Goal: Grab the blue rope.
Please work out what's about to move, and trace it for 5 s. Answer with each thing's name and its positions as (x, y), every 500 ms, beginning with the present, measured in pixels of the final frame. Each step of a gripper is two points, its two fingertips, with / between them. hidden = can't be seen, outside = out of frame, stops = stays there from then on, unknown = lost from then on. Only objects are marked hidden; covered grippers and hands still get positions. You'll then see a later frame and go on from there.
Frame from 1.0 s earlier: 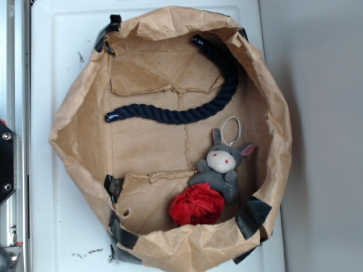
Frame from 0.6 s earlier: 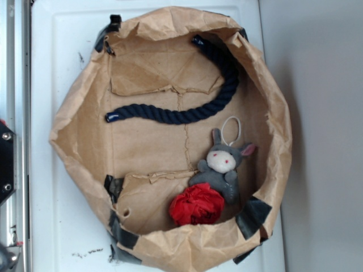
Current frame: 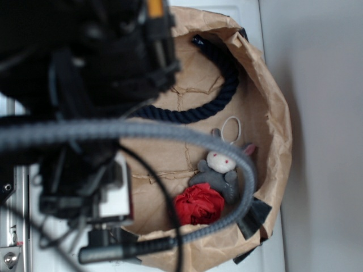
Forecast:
dark blue rope: (200, 111) (200, 111) (200, 111) (201, 110) (207, 108) (213, 105) (213, 102) (211, 99) (210, 98) (209, 99) (208, 100)
black robot gripper: (105, 159)/(108, 102) (153, 145)/(160, 96) (173, 118)/(179, 78) (180, 113)/(186, 79) (198, 111)/(205, 80) (215, 109)/(224, 82) (216, 103)/(224, 75) (211, 93)/(218, 64) (204, 90)/(210, 60) (199, 101)/(206, 74) (194, 113)/(201, 87)

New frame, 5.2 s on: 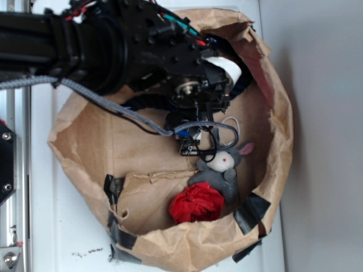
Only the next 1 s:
dark blue rope: (208, 101) (202, 103) (193, 101)
black robot gripper: (192, 118)/(200, 93) (183, 117)/(191, 100) (170, 112)/(175, 96)

